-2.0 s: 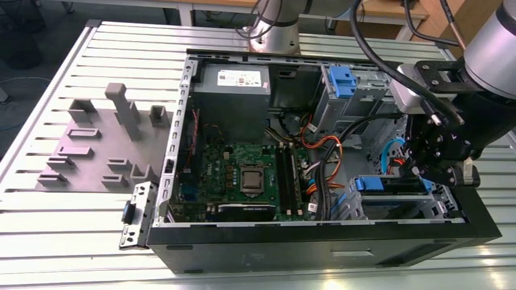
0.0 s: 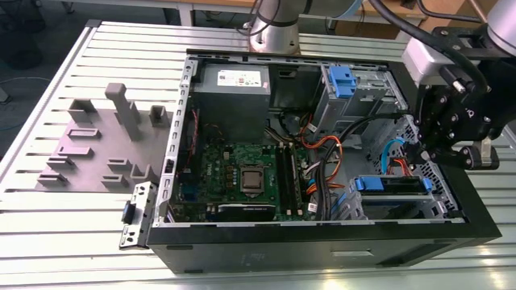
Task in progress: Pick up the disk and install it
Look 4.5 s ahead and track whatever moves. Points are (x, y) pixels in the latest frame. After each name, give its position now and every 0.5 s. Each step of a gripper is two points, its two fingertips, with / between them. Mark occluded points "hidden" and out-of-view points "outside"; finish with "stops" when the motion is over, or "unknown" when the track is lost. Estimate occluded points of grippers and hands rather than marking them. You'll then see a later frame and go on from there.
gripper: (416, 161)/(416, 161) (412, 159)/(412, 160) (410, 153)/(410, 154) (409, 148)/(409, 149) (409, 144)/(409, 144) (408, 141)/(408, 141) (407, 137)/(407, 137) (407, 140)/(409, 142) (407, 141)/(409, 145) (406, 142)/(408, 146)

